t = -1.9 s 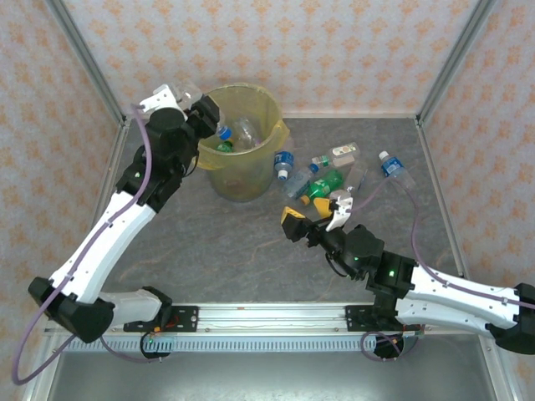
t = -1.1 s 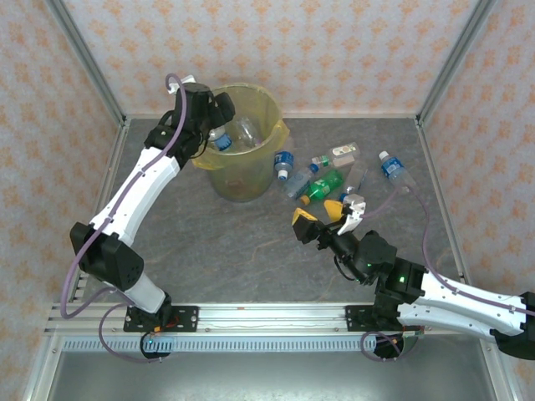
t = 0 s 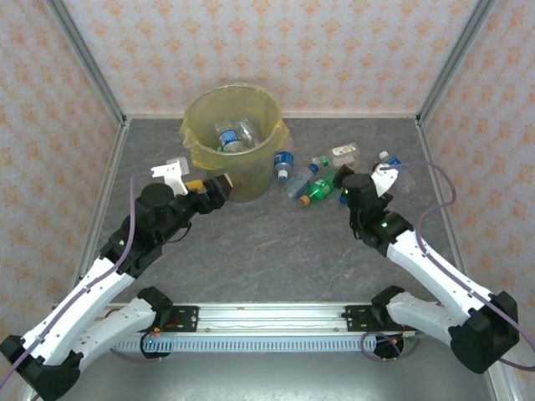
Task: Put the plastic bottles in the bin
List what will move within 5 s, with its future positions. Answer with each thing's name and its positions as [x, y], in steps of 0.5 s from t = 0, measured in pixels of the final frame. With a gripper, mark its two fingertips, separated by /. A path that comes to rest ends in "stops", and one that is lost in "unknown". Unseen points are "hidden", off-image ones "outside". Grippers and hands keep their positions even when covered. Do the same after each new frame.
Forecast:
blue-label bottle with white cap: [397, 172] [397, 172] [397, 172] [397, 172] [396, 173] hidden hidden hidden [355, 110] [289, 106] [237, 102]
left gripper: [182, 163]/[227, 176] [187, 176]/[231, 190] [190, 186]/[234, 201] [183, 187]/[229, 201] [179, 189]/[225, 201] [176, 190]/[224, 201] [176, 190]/[223, 201] [180, 184]/[226, 197] [191, 173]/[235, 188] [160, 178]/[208, 182] [135, 182]/[187, 178]
right gripper: [342, 167]/[372, 167] [360, 155]/[389, 154] [376, 145]/[402, 143] [375, 147]/[401, 146] [374, 157]/[398, 157] [374, 163]/[395, 163] [377, 169]/[395, 168] [370, 148]/[389, 145] [343, 115]/[364, 117] [278, 114]/[300, 113] [224, 115]/[248, 112]

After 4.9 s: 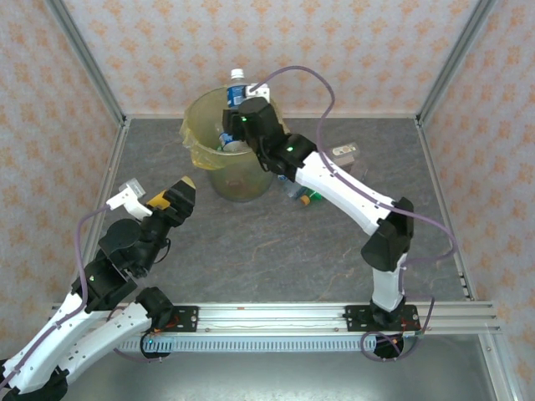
blue-label bottle with white cap: [237, 102] hidden [219, 141] stops
left gripper: [135, 182]/[187, 178] [135, 182]/[187, 179] [157, 176]/[205, 180] [197, 180]/[240, 193] [232, 186]/[270, 206] [233, 187]/[272, 206] [235, 188]/[273, 206] [233, 188]/[272, 205] stops
right gripper: [227, 114]/[248, 110] [212, 123]/[249, 118] [229, 124]/[264, 117] [273, 140]/[305, 134] [313, 157]/[344, 153] [325, 172]/[352, 167] [337, 186]/[360, 182] [340, 188]/[361, 185] [342, 188]/[360, 186] [343, 187]/[359, 187] [343, 191]/[358, 191]

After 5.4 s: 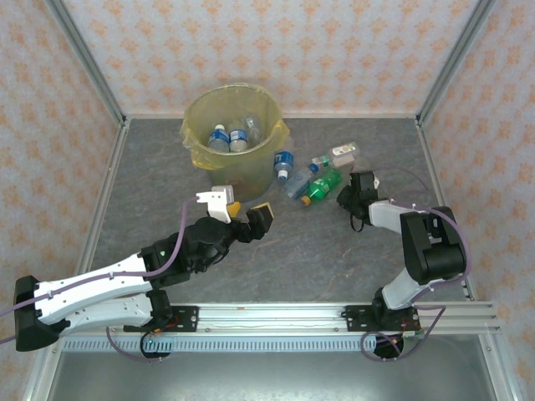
clear bottle with red and blue markings: [358, 178] [368, 159] [343, 130] [284, 114] [242, 116] [248, 135] [249, 139] stops
left gripper: [229, 188]/[269, 204] [213, 186]/[257, 198] [176, 190]/[223, 192] [157, 194]/[205, 192] [156, 195]/[203, 194] [160, 193]/[206, 193] [186, 189]/[229, 195] [217, 188]/[257, 201] [234, 190]/[272, 208] [233, 189]/[271, 207] [229, 189]/[268, 206]
right gripper: [343, 195]/[357, 195] [352, 179]/[366, 180] [331, 158]/[346, 158] [279, 145]/[295, 145] [240, 145]/[257, 141] [242, 149]/[270, 140] [262, 156]/[294, 147] [297, 166]/[326, 161] [310, 180]/[332, 181] [307, 191]/[325, 194] [306, 195]/[319, 200]

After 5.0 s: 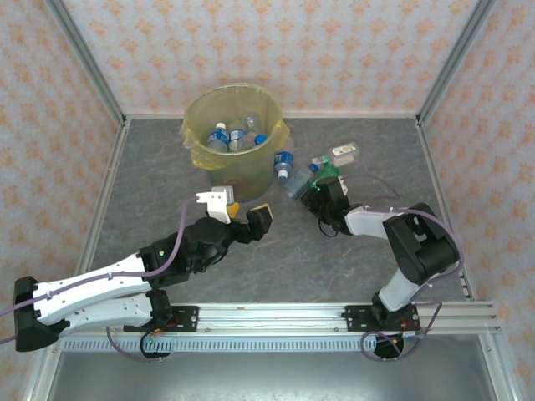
green bottle with yellow cap: [324, 180] [324, 178] [325, 175] [327, 172] [331, 166] [334, 148] [299, 134] [264, 121] [237, 114] [239, 132] [240, 135]
left gripper: [229, 189]/[268, 206] [229, 189]/[268, 206] [229, 189]/[268, 205] [228, 189]/[268, 205] [224, 188]/[263, 203] [201, 186]/[243, 194] [184, 187]/[228, 192] [166, 189]/[212, 190] [153, 190]/[200, 189] [159, 189]/[205, 190] [182, 184]/[226, 190]
right gripper: [306, 195]/[319, 200] [306, 195]/[318, 198] [309, 192]/[321, 195] [311, 190]/[324, 193] [316, 184]/[329, 186] [319, 166]/[333, 168] [287, 154]/[301, 155] [254, 142]/[269, 142] [229, 133]/[247, 131] [240, 138]/[267, 129] [263, 152]/[296, 142]

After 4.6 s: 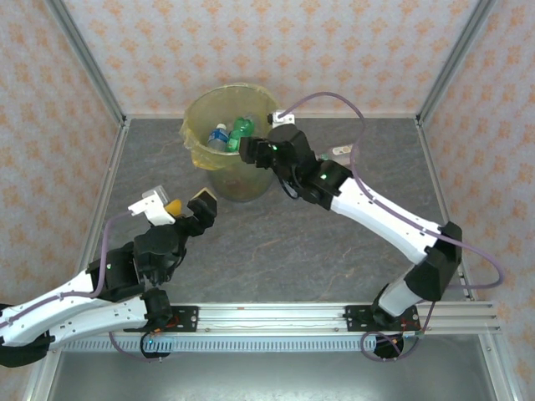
blue-label bottle with white cap: hidden [284, 159] [284, 159] [284, 159] [284, 159] [285, 159] [285, 159] [287, 158] [300, 138] [312, 113] [285, 101]
left gripper: [160, 189]/[206, 190] [187, 183]/[231, 190] [251, 164]/[285, 181] [269, 157]/[302, 174] [257, 136]/[290, 153] [235, 136]/[271, 151] [213, 136]/[252, 149] [192, 137]/[235, 148] [185, 138]/[229, 147] [179, 140]/[223, 145] [166, 143]/[211, 145]
right gripper: [242, 140]/[271, 129] [268, 155]/[303, 145] [323, 161]/[356, 157] [320, 151]/[348, 149] [294, 128]/[319, 127] [290, 134]/[312, 135] [286, 141]/[305, 143] [284, 145]/[300, 148] [297, 122]/[314, 127] [308, 94]/[329, 101] [280, 80]/[302, 87]

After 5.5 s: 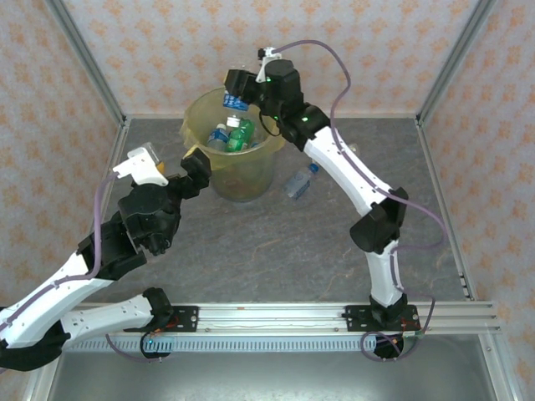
blue-label bottle with white cap: [237, 94] [217, 113] [217, 130] stops
left gripper: [150, 146]/[196, 147] [146, 148]/[193, 149] [150, 148]/[197, 150] [171, 147]/[217, 154] [211, 146]/[252, 162] [237, 149]/[272, 169] stops
right gripper: [229, 74]/[252, 79] [203, 94]/[227, 97] [199, 95]/[235, 93] [227, 92]/[263, 90] [290, 112]/[324, 111] [326, 140]/[355, 142] [309, 160]/[332, 160] [294, 160]/[317, 168] [295, 165]/[315, 172] [296, 169]/[314, 176] [297, 172]/[313, 179]

